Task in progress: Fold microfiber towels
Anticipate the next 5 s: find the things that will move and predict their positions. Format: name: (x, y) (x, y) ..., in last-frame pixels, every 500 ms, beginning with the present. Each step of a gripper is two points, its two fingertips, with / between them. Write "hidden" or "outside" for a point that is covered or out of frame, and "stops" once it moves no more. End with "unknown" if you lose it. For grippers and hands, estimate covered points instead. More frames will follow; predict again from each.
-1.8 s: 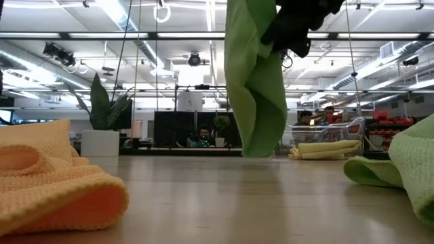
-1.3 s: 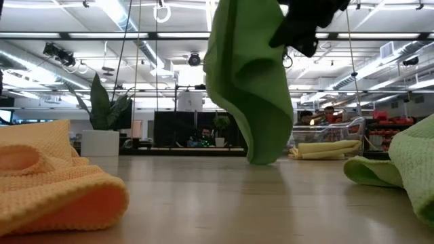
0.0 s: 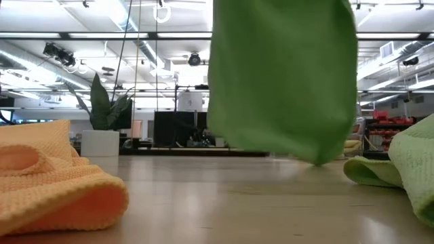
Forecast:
green microfiber towel: (283, 69) (262, 70) (248, 71) (239, 77) (231, 88) (223, 88) (211, 84) (206, 94) (208, 96) (204, 97) (195, 101)
robot's left gripper: outside outside (201, 2)/(202, 2) (190, 23)/(190, 23) (170, 36)/(171, 36) (169, 39)/(169, 39) (165, 18)/(165, 18) (159, 36)/(160, 36) (157, 45)/(158, 45) (132, 46)/(132, 46) (112, 61)/(112, 60)
robot's right gripper: outside outside (305, 20)/(305, 20) (281, 24)/(281, 24) (284, 45)/(284, 45) (271, 31)/(271, 31) (259, 36)/(259, 36) (254, 44)/(254, 44) (260, 38)/(260, 38) (256, 40)/(256, 40) (269, 47)/(269, 47)

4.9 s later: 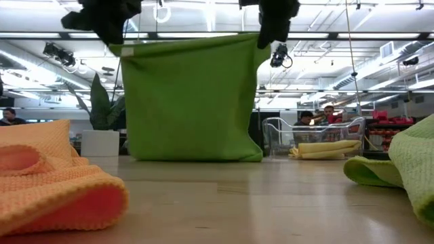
green microfiber towel: (192, 100) (209, 104) (209, 122) (207, 137) (207, 148) (210, 151) (188, 155) stops
robot's left gripper: (116, 58)/(117, 58) (107, 59)/(107, 58) (99, 95)/(99, 95) (125, 115)/(126, 115) (135, 133)/(135, 133) (140, 138)/(142, 138) (133, 139)/(137, 139) (135, 137)/(141, 137) (140, 136)/(147, 135) (138, 133)/(146, 132) (139, 121)/(146, 119)
robot's right gripper: (265, 47)/(265, 47) (319, 46)/(319, 46) (328, 75)/(328, 75) (282, 109)/(282, 109) (279, 142)/(279, 142) (277, 144)/(277, 144) (280, 146)/(286, 148) (258, 124)/(262, 128) (252, 149)/(252, 150) (252, 162)/(252, 162) (255, 167)/(255, 167)

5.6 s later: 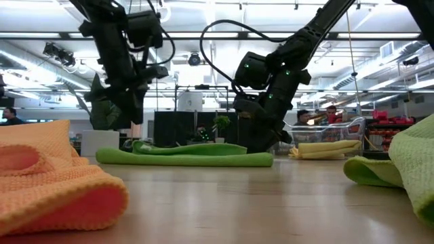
green microfiber towel: (184, 156) (183, 156) (185, 156) (188, 156) (195, 157) (195, 157) (195, 157) (205, 157) (223, 158) (227, 159) (227, 159)
robot's left gripper: (137, 125)/(140, 124) (133, 142)/(134, 142) (143, 148)/(144, 148) (154, 139)/(155, 139) (153, 126)/(153, 126) (145, 147)/(145, 147) (139, 148)/(140, 148) (115, 160)/(116, 159) (132, 133)/(132, 132) (118, 127)/(122, 127) (102, 136)/(105, 135)
robot's right gripper: (252, 165)/(252, 165) (250, 165)/(250, 165) (249, 165)/(249, 165) (252, 166)/(252, 166) (276, 155)/(276, 155) (262, 132)/(262, 132) (271, 151)/(271, 151) (309, 171)/(309, 171) (317, 134)/(317, 135) (304, 122)/(307, 126) (328, 123)/(334, 132)

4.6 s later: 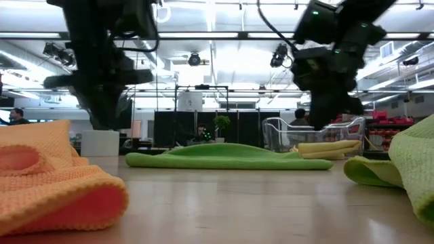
robot's left gripper: (107, 126)/(110, 127) (105, 140)/(110, 139) (109, 155)/(124, 148) (119, 151)/(135, 143) (125, 149)/(139, 140) (141, 139)/(154, 128) (142, 145)/(152, 137) (157, 148)/(164, 142) (150, 150)/(153, 148) (148, 161)/(149, 160) (160, 163)/(161, 163)
robot's right gripper: (312, 125)/(317, 129) (331, 125)/(338, 134) (326, 140)/(334, 148) (310, 149)/(319, 158) (305, 159)/(314, 167) (287, 161)/(295, 169) (276, 157)/(284, 165) (281, 163)/(281, 164) (279, 162)/(279, 162) (279, 161)/(279, 161) (278, 159)/(278, 159)

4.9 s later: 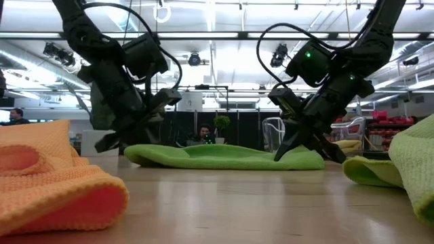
green microfiber towel: (224, 158) (218, 154) (212, 150) (206, 146) (193, 144) (178, 139) (190, 142) (214, 144) (237, 146) (247, 146) (235, 147)
robot's left gripper: (157, 165)/(158, 164) (158, 162)/(159, 162) (168, 156)/(169, 155) (171, 145)/(173, 144) (161, 124)/(163, 123) (129, 127)/(129, 126) (146, 146)/(146, 146) (176, 160)/(177, 159) (225, 152)/(225, 152) (183, 133)/(185, 132) (143, 144)/(145, 143)
robot's right gripper: (278, 161)/(278, 161) (285, 130)/(285, 130) (259, 119)/(259, 119) (214, 117)/(214, 117) (207, 112)/(207, 112) (196, 92)/(196, 92) (215, 113)/(215, 113) (258, 131)/(258, 131) (275, 125)/(275, 125) (266, 118)/(266, 118) (239, 122)/(239, 122)

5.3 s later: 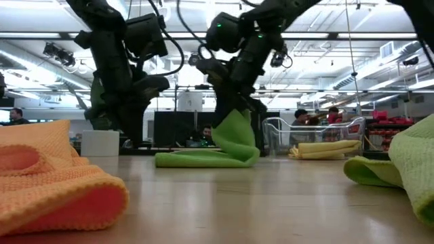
green microfiber towel: (218, 148) (207, 151) (194, 150) (186, 149) (181, 150) (176, 151) (175, 151) (178, 152) (187, 153) (197, 151) (201, 152)
robot's left gripper: (138, 144)/(138, 144) (139, 144)/(142, 143) (138, 145)/(139, 145) (137, 151)/(138, 151) (138, 136)/(138, 136) (81, 106)/(81, 105) (74, 145)/(75, 145) (102, 162)/(102, 161) (141, 174)/(142, 173) (181, 165)/(182, 165) (185, 166)/(186, 165)
robot's right gripper: (216, 126)/(216, 126) (200, 140)/(200, 140) (177, 122)/(183, 127) (162, 107)/(172, 120) (172, 118)/(182, 128) (171, 117)/(181, 127) (169, 114)/(179, 125) (171, 116)/(181, 126) (186, 126)/(195, 134) (196, 121)/(205, 130) (194, 117)/(203, 127)

